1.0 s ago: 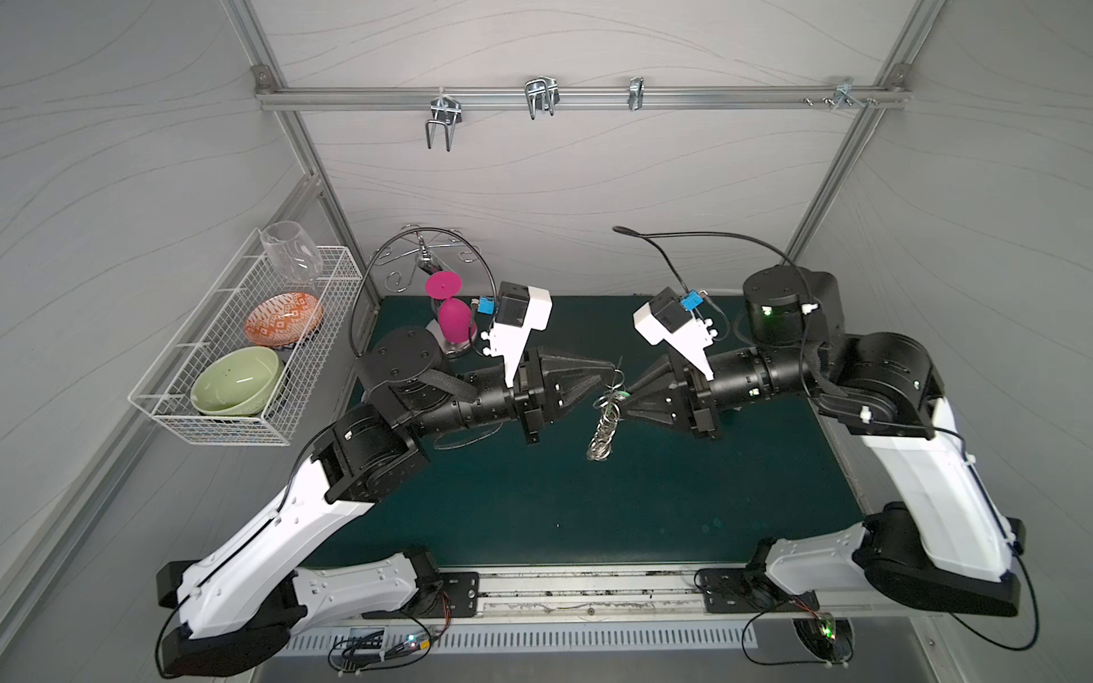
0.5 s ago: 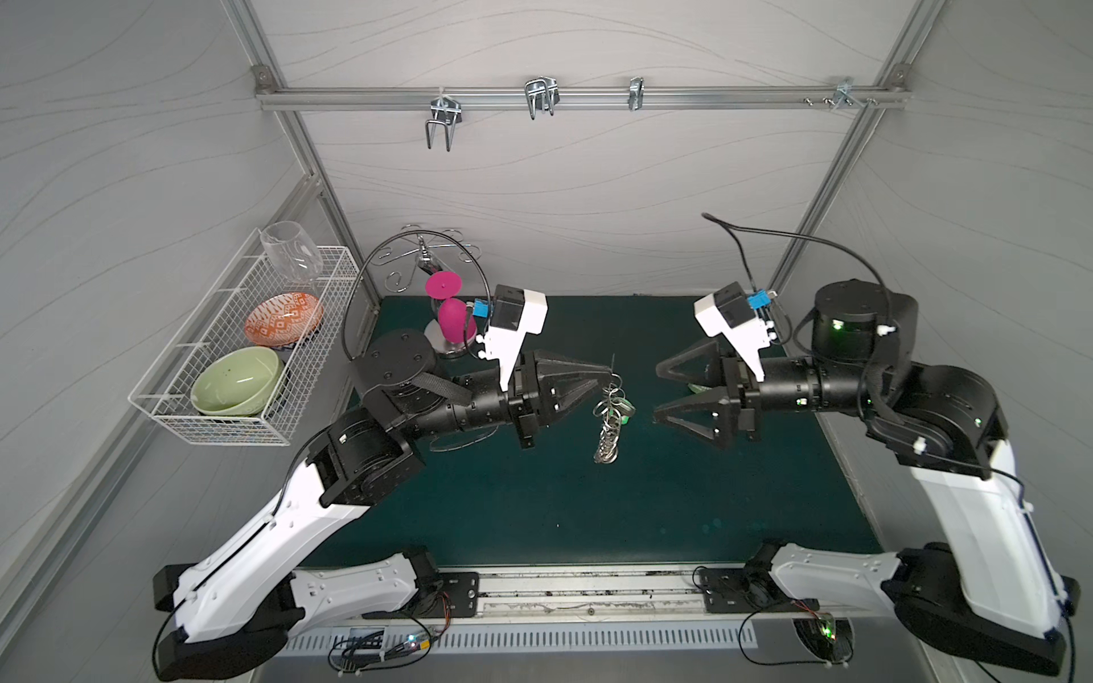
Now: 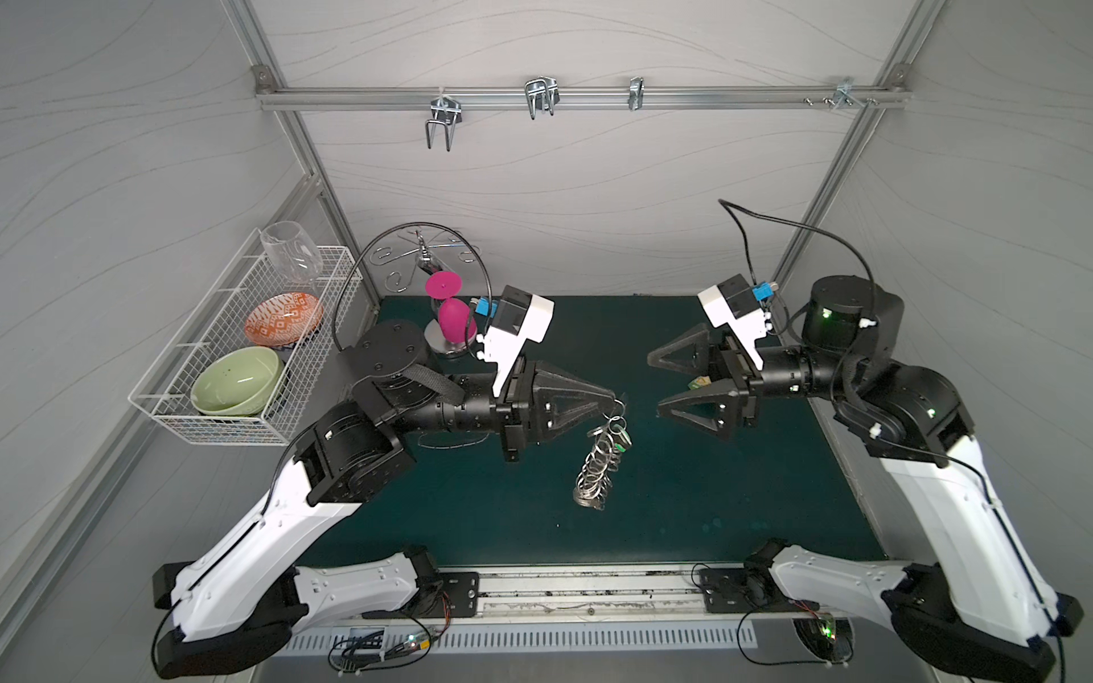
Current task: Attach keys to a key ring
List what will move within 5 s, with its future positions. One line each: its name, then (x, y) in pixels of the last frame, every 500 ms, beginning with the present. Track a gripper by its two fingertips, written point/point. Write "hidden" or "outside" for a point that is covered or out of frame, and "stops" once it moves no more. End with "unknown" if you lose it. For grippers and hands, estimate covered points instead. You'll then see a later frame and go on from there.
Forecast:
grey metal key ring plate: (599, 463) (618, 461) (622, 443) (627, 425) (659, 400) (666, 410) (622, 422) (577, 435) (533, 447) (534, 453) (550, 451)
key with green tag: (620, 435) (632, 447) (625, 422) (618, 396) (639, 379) hidden hidden hidden hidden hidden hidden
left gripper: (615, 396)/(615, 401) (632, 405)/(632, 412) (593, 367)/(612, 392) (555, 330)/(593, 372) (497, 319)/(550, 341) (485, 336)/(536, 355) (484, 345)/(535, 362) (483, 353)/(533, 369) (482, 362)/(531, 376) (486, 361)/(535, 373) (493, 360)/(540, 372)
right gripper: (647, 360)/(656, 408) (630, 377)/(656, 408) (638, 387)/(652, 406) (646, 396)/(647, 403) (658, 369)/(661, 376) (649, 389)/(654, 393) (611, 397)/(616, 401) (573, 404)/(578, 409) (535, 412)/(540, 417) (541, 420)/(546, 424) (560, 419)/(565, 424)

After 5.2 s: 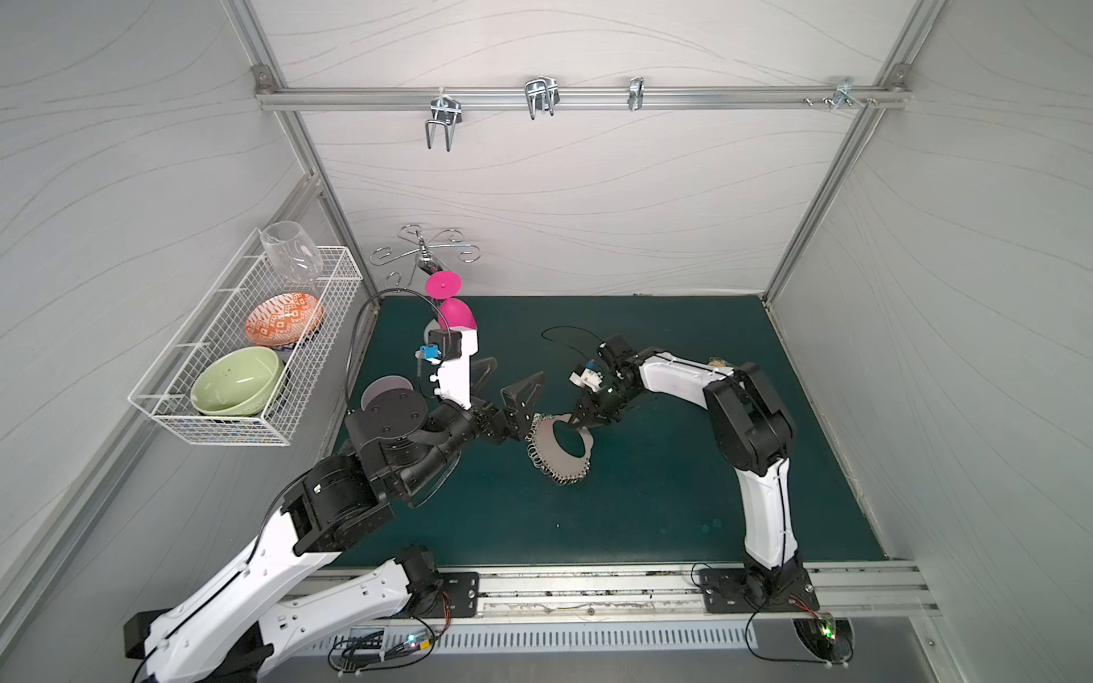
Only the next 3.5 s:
left gripper: (495, 360)/(543, 372) (495, 365)/(546, 376) (483, 371)/(520, 380) (471, 377)/(494, 384) (465, 385)/(481, 392) (462, 395)/(477, 401) stops
right gripper: (570, 417)/(576, 422) (608, 391)/(617, 398) (644, 378)/(651, 391) (681, 365)/(685, 385) (695, 371)/(699, 392) (695, 389)/(700, 408) stops

